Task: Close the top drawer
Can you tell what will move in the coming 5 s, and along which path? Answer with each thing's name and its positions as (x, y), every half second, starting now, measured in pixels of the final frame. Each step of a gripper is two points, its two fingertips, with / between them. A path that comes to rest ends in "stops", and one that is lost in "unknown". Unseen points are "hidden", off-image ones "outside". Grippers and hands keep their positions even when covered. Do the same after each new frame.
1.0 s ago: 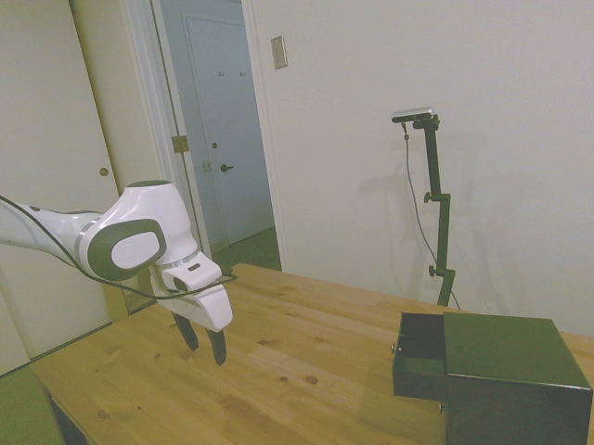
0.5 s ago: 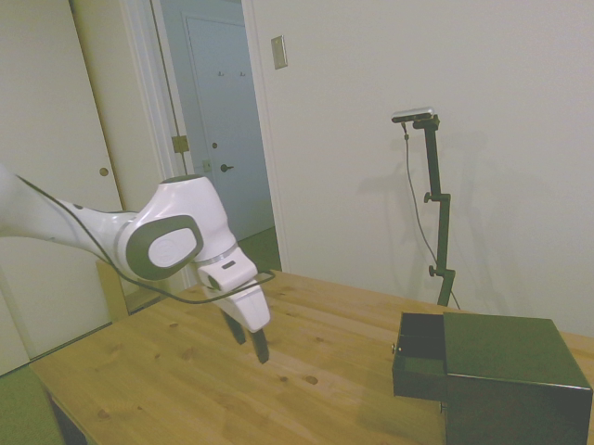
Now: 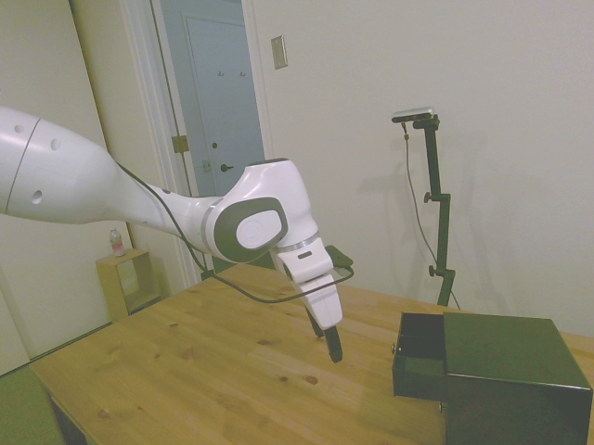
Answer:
black top drawer: (440, 357) (440, 357) (440, 357) (440, 357) (443, 357) (453, 359) (463, 360) (477, 362) (488, 363) (492, 363) (494, 363)
gripper: (336, 355)/(320, 332) (367, 369)/(355, 342) (368, 369)/(360, 349) (374, 367)/(371, 359) (391, 368)/(391, 367) (399, 363)/(399, 363) (414, 367)/(414, 367) (426, 372)/(426, 372) (438, 373)/(438, 373) (446, 376)/(446, 376) (446, 376)/(446, 376)

